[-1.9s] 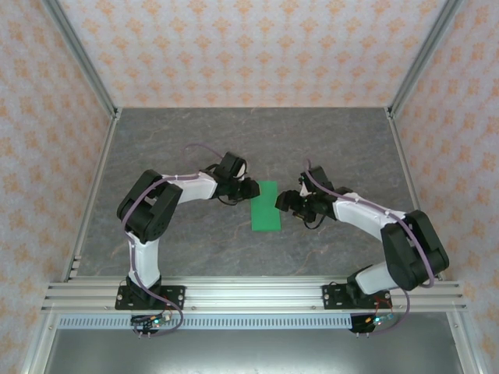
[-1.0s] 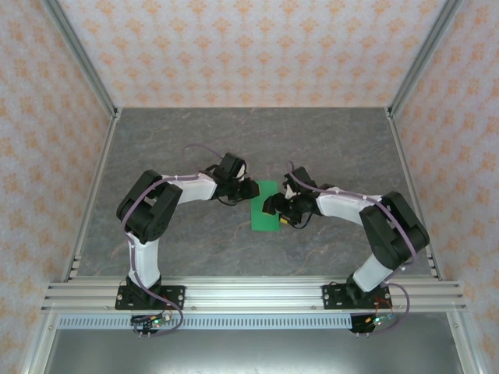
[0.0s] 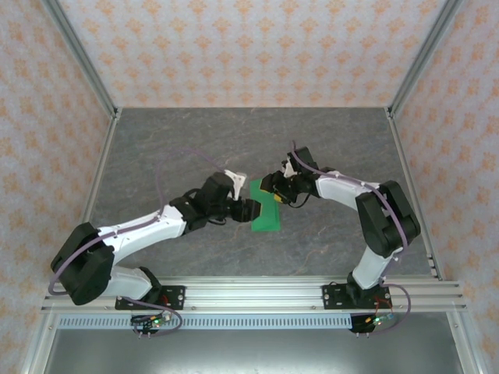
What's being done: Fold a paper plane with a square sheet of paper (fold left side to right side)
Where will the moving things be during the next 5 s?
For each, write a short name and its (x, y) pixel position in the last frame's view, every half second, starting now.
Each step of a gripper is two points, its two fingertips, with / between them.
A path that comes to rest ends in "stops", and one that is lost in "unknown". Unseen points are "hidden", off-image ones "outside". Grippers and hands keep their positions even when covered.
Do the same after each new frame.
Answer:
robot's left gripper: (246, 203)/(259, 207) (259, 219)/(275, 227) (264, 215)/(280, 225) (267, 215)/(273, 220) (269, 215)/(272, 217) (269, 220)/(270, 220) (263, 216)/(264, 216) (259, 212)/(261, 213) (255, 212)/(256, 212) (250, 210)/(252, 210) (252, 208)/(257, 210)
robot's right gripper: (261, 190)/(270, 196) (261, 191)/(270, 197) (261, 191)/(270, 197) (261, 192)/(270, 198) (261, 186)/(271, 192) (278, 175)/(292, 183) (284, 217)/(287, 218) (273, 225)/(275, 226) stops

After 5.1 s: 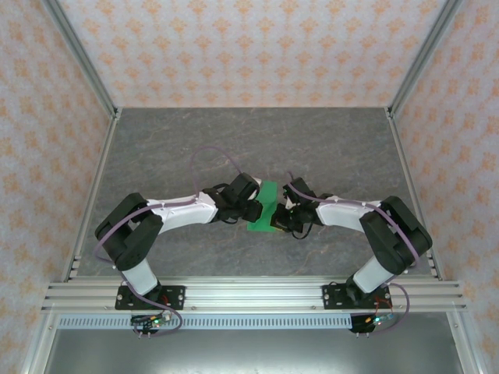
robot's left gripper: (253, 209)/(258, 211) (255, 215)/(266, 219) (252, 218)/(265, 224) (251, 217)/(264, 228) (255, 220)/(266, 234) (254, 221)/(264, 235) (255, 219)/(263, 230) (256, 213)/(265, 225) (256, 212)/(267, 227) (259, 216)/(270, 229) (265, 217)/(270, 222)
robot's right gripper: (273, 225)/(274, 226) (272, 225)/(274, 226) (272, 225)/(274, 226) (272, 225)/(274, 226) (272, 225)/(274, 226) (272, 225)/(274, 226) (272, 225)/(274, 226) (272, 223)/(274, 224) (271, 208)/(273, 209) stops

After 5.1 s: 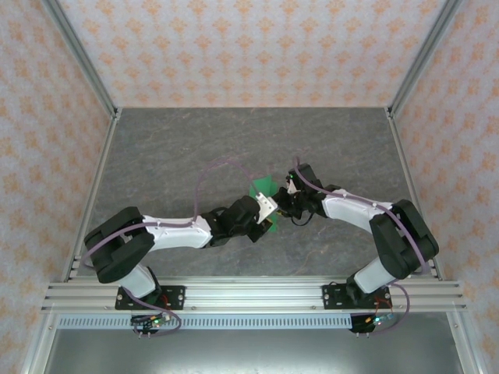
robot's left gripper: (266, 216)/(270, 221) (267, 217)/(267, 217) (264, 214)/(264, 214) (260, 214)/(260, 214) (256, 208)/(256, 208) stops
robot's right gripper: (269, 207)/(272, 209) (271, 208)/(274, 210) (275, 204)/(279, 206) (270, 224)/(271, 225) (271, 225)/(272, 226) (271, 225)/(272, 226) (271, 225)/(273, 226) (271, 225)/(273, 226) (271, 225)/(273, 226) (271, 225)/(273, 226) (272, 221)/(274, 222)

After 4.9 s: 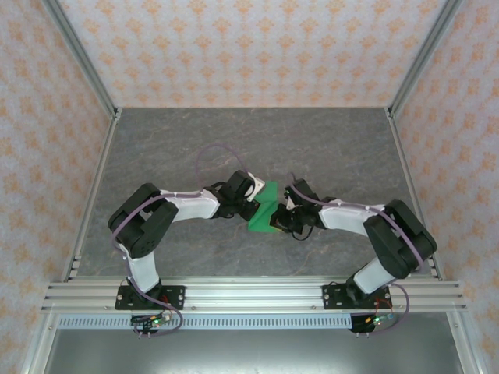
robot's left gripper: (254, 206)/(254, 207) (255, 207)/(255, 207) (255, 207)/(255, 207) (255, 207)/(255, 207) (255, 207)/(255, 207) (255, 205)/(257, 206) (253, 204)/(256, 206) (259, 224)/(260, 224) (257, 224)/(258, 224) (256, 225)/(257, 225) (255, 228)/(255, 228)
robot's right gripper: (271, 224)/(273, 225) (266, 203)/(267, 204) (260, 203)/(261, 204) (262, 206)/(263, 207) (264, 209)/(265, 210) stops

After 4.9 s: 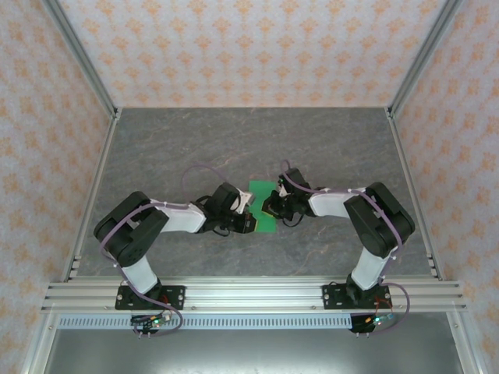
robot's left gripper: (256, 227)/(256, 227) (247, 235)/(247, 235) (253, 223)/(254, 223) (250, 228)/(251, 228) stops
robot's right gripper: (263, 210)/(265, 211) (262, 212)/(264, 212) (262, 212)/(264, 213) (262, 212)/(264, 213) (262, 210)/(264, 211) (254, 216)/(255, 217) (253, 220)/(255, 220) (255, 221)/(256, 221) (257, 219)/(258, 220) (264, 214)/(265, 215) (273, 208)/(275, 208)

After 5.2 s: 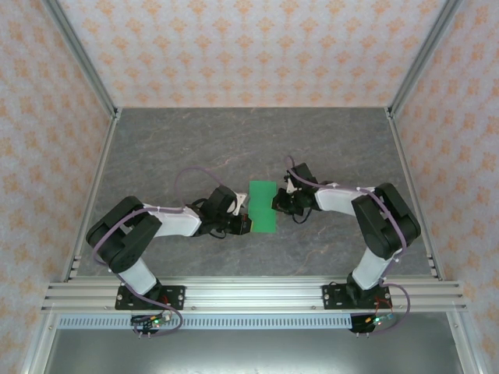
green folded paper: (263, 206) (261, 208) (260, 209) (260, 209) (259, 209) (259, 209) (259, 210) (260, 210) (259, 209) (260, 201) (267, 165)
robot's left gripper: (250, 227)/(250, 227) (249, 228)/(249, 228) (247, 229)/(247, 229) (256, 224)/(256, 225) (251, 230)/(251, 230) (242, 232)/(242, 232) (240, 212)/(250, 211) (252, 209)/(255, 209) (251, 204)/(251, 204) (240, 206)/(248, 206) (219, 189)/(238, 185)
robot's right gripper: (274, 207)/(276, 208) (264, 206)/(265, 207) (263, 213)/(264, 213) (263, 213)/(264, 213) (263, 214)/(264, 214) (262, 213)/(264, 214) (265, 199)/(276, 201) (266, 208)/(276, 211) (257, 208)/(267, 213) (256, 210)/(259, 212) (270, 175)/(270, 175)

